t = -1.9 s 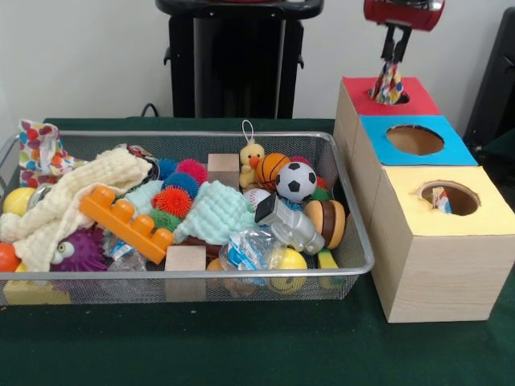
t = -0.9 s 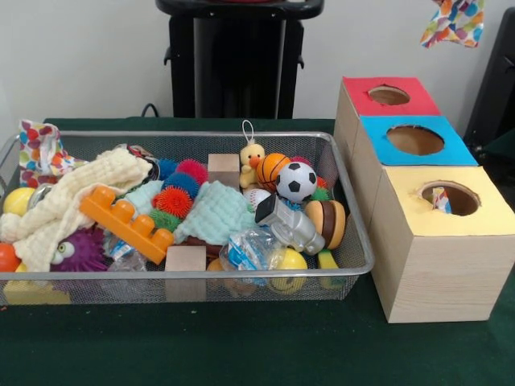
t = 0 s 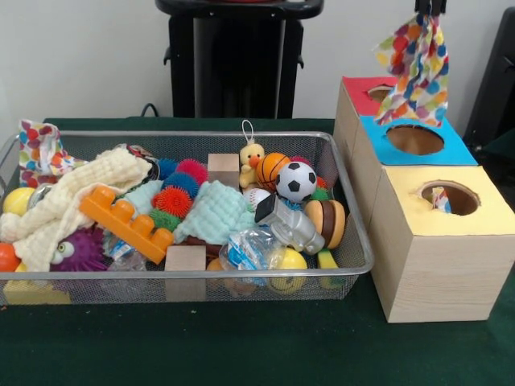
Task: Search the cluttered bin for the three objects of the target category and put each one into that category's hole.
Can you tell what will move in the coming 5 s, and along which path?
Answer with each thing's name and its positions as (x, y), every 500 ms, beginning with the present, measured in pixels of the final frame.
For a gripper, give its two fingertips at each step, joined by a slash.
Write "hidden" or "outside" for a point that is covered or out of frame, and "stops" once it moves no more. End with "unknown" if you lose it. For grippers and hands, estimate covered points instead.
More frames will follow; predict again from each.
polka-dot cloth: (416, 74) (417, 134) (423, 174) (420, 189) (437, 186) (475, 141) (458, 114) (422, 110) (400, 121) (424, 122) (470, 122)
gripper: (421, 20)/(421, 20) (416, 98)/(416, 98) (415, 171)/(415, 171) (436, 209)/(436, 209) (471, 194)/(471, 194) outside (501, 96)/(501, 96) (447, 111)/(447, 111) (416, 132)/(416, 132) (455, 120)/(455, 120) (512, 91)/(512, 91)

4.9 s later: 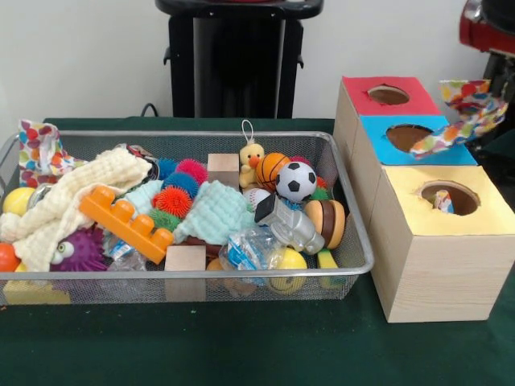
polka-dot cloth: (467, 118) (483, 136) (483, 144) (474, 146) (464, 146) (461, 150) (464, 154) (468, 157) (479, 160) (489, 158) (490, 168)
gripper: (497, 97)/(497, 97) outside (484, 108)/(484, 108) (444, 115)/(444, 115) (402, 131)/(402, 131) (388, 160)/(388, 160) (389, 164)/(389, 164) (392, 163)/(392, 163) (418, 173)/(418, 173) (478, 145)/(478, 145) (489, 139)/(489, 139)

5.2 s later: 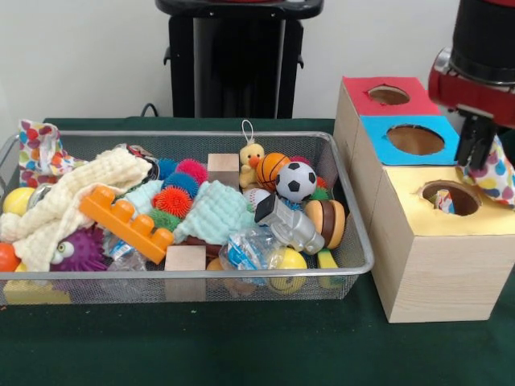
polka-dot cloth: (491, 173) (482, 169) (477, 167) (478, 171) (482, 184) stops
gripper: (458, 166)/(458, 166) (425, 167)/(425, 167) (415, 173)/(415, 173) (422, 184)/(422, 184) (423, 187)/(423, 187) stops

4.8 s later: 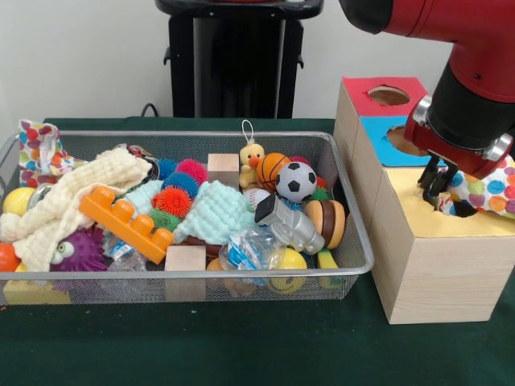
gripper: (424, 190)/(424, 190) (425, 190)/(425, 190) (433, 208)/(433, 208) (434, 238)/(434, 238) (435, 239)/(435, 239) (435, 242)/(435, 242) (432, 242)/(432, 241) stops

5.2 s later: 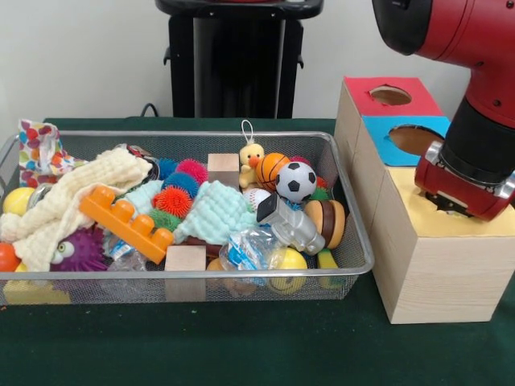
gripper: (431, 242)/(427, 240) (428, 240)/(419, 236) (434, 229)/(421, 222) (453, 199)/(433, 189) (474, 155)/(437, 139) (451, 128)/(415, 113) (437, 134)/(403, 121) (422, 126)/(422, 126) (429, 123)/(429, 123) (432, 138)/(432, 138) (421, 172)/(421, 172)

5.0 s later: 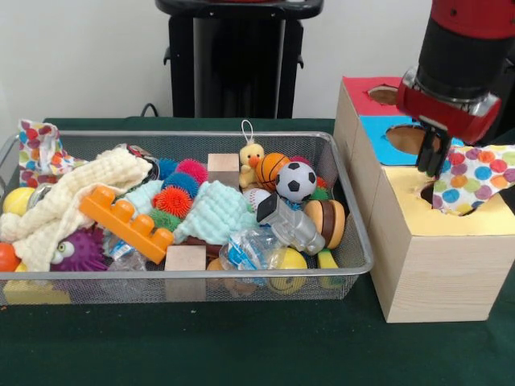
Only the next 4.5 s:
polka-dot cloth: (471, 178) (480, 189) (488, 203) (492, 202) (496, 195) (489, 194) (492, 191) stops
gripper: (420, 172)/(420, 172) (442, 189)/(442, 189) (472, 191)/(472, 191) (473, 188)/(473, 188) (429, 198)/(429, 198) (426, 204)/(426, 204) (431, 197)/(431, 197) stops

